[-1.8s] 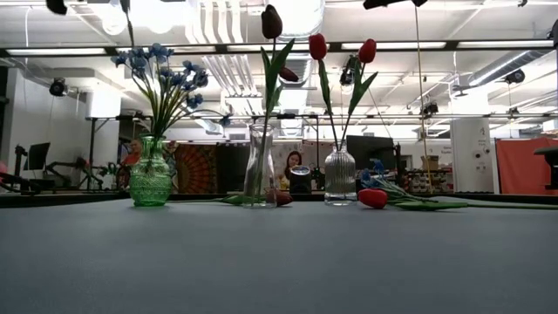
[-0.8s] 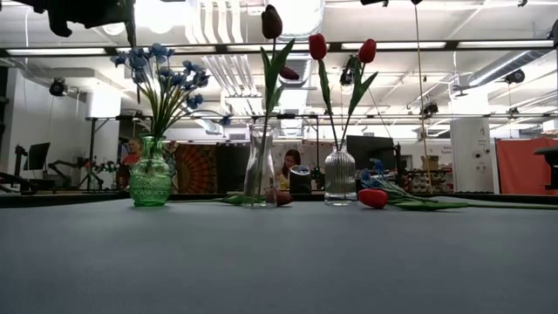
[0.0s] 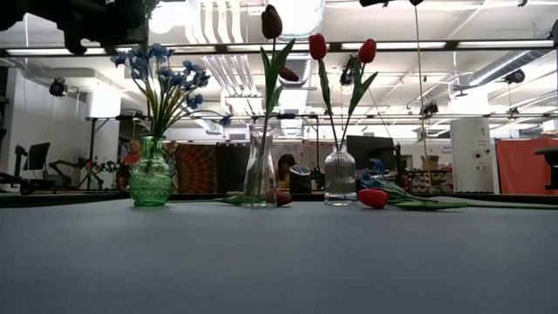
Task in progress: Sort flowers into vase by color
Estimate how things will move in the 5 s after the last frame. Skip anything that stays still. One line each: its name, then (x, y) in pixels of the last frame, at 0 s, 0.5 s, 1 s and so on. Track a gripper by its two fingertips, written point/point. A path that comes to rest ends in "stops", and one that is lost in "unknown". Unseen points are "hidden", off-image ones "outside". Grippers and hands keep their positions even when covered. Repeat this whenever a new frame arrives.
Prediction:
blue flower bunch: (146, 45) (150, 53) (153, 61) (155, 76) (156, 93) (158, 106) stops
robot's left gripper: (145, 39)/(145, 39) (149, 52)/(149, 52) (151, 56)/(152, 56) (150, 61)/(155, 59) (151, 51)/(161, 48) (162, 17)/(169, 9) outside outside outside outside outside
robot's right gripper: outside/(360, 5) outside/(360, 8) outside/(360, 8) outside/(360, 7) outside/(359, 7) outside/(360, 12) outside/(371, 11) (422, 50)/(430, 64) (461, 131)/(466, 131) (478, 194)/(484, 189) (470, 206)/(472, 205)

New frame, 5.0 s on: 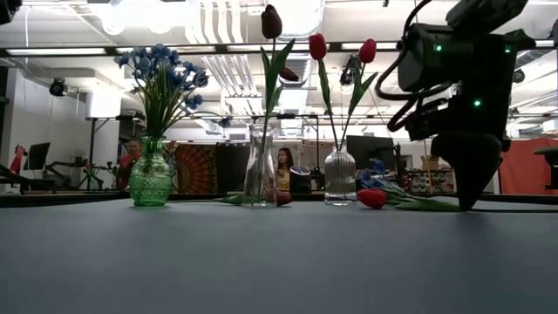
red tulip: (445, 206) (445, 205) (445, 204) (445, 204) (445, 204) (445, 205) (421, 167) (379, 105) (334, 39) (343, 47) (347, 52)
robot's right gripper: (470, 206)/(472, 205) (468, 176)/(468, 176) (416, 93)/(416, 93) (432, 135)/(432, 135) (450, 177)/(455, 176) (464, 213)/(466, 209) (455, 180)/(455, 180) (347, 41)/(347, 42) outside (345, 27)/(345, 27) (344, 33)/(344, 33)

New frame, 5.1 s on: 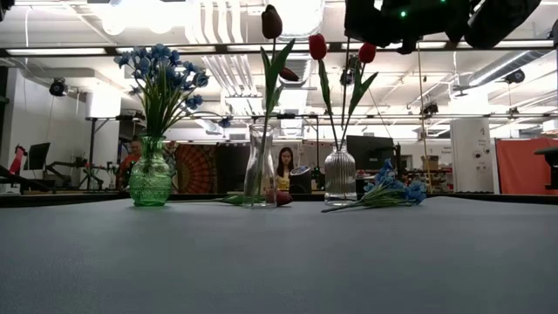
red tulip: (347, 52) (345, 60) (344, 67) (344, 74) (347, 105) stops
robot's left gripper: outside outside outside outside outside outside outside (186, 39)/(180, 26) (237, 74)/(242, 69) (308, 91)/(325, 93) (329, 171)/(346, 176)
robot's right gripper: (345, 34)/(345, 34) (340, 50)/(341, 50) (340, 50)/(341, 50) (337, 52)/(342, 53) (336, 49)/(346, 53) (327, 49)/(346, 50) (329, 18)/(349, 18) outside outside outside/(378, 7) outside/(378, 6)

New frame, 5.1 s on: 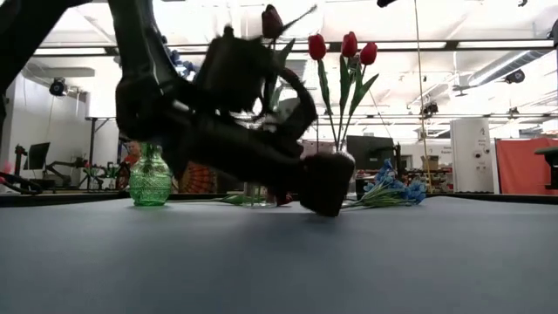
blue flower bunch: (385, 192) (389, 193) (405, 196) (386, 197) (371, 197) (372, 197) (377, 198) (386, 134) (392, 92) hidden hidden
robot's left gripper: (326, 184)/(343, 189) (325, 211)/(338, 214) (329, 214)/(329, 214) (285, 216)/(285, 216) (267, 210)/(276, 217) (312, 191)/(325, 197) (318, 209)/(322, 211) (327, 151)/(327, 151) (246, 44)/(246, 44) outside outside
robot's right gripper: outside/(378, 6) outside/(378, 7) outside/(379, 8) (390, 5)/(389, 17) (390, 5)/(389, 17) (395, 17)/(393, 27) (398, 23)/(395, 32) (409, 18)/(403, 27) outside outside outside

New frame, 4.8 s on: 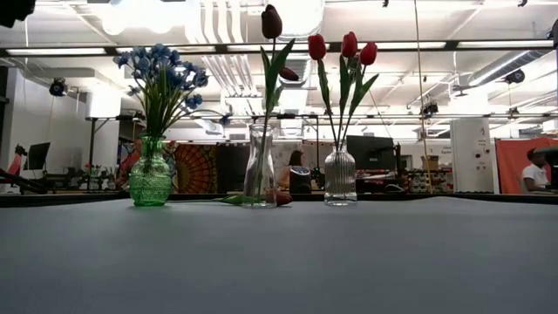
blue flower bunch: hidden hidden (197, 3) (205, 6) hidden (195, 14) (197, 16) (201, 19) (199, 20) (189, 19) (185, 21)
robot's left gripper: outside outside outside outside outside (137, 7)/(136, 7) (135, 64)/(137, 60) (121, 123)/(135, 117) (115, 132)/(132, 132) (118, 121)/(136, 121) (120, 124)/(142, 124)
robot's right gripper: outside outside outside outside outside outside (197, 25)/(198, 25) (197, 25)/(198, 25) (192, 15)/(192, 15) (175, 16)/(176, 16) (175, 13)/(176, 13)

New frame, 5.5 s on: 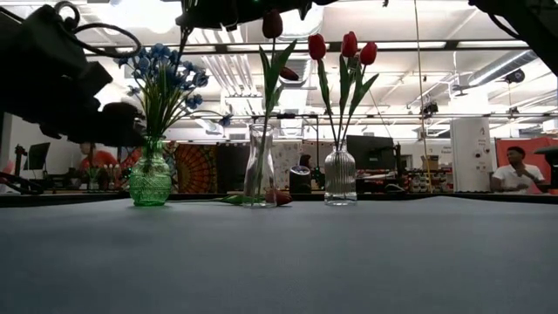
blue flower bunch: (187, 23) (187, 23) (186, 21) (182, 24) (178, 40) (177, 46) (177, 48) (177, 52) (177, 56) (176, 60) (174, 65)
robot's left gripper: (124, 140)/(145, 143) (126, 138)/(144, 144) (127, 143)/(145, 148) (134, 119)/(151, 121) (128, 113)/(142, 114) (126, 121)/(140, 122) stops
robot's right gripper: (178, 17)/(178, 17) (178, 17)/(178, 17) (178, 16)/(178, 16) (174, 11)/(174, 12) (170, 40)/(170, 40) (170, 47)/(171, 47) (170, 47)/(170, 47) (169, 58)/(169, 58) (171, 58)/(171, 59) (169, 61)/(170, 61) (167, 70)/(167, 71)

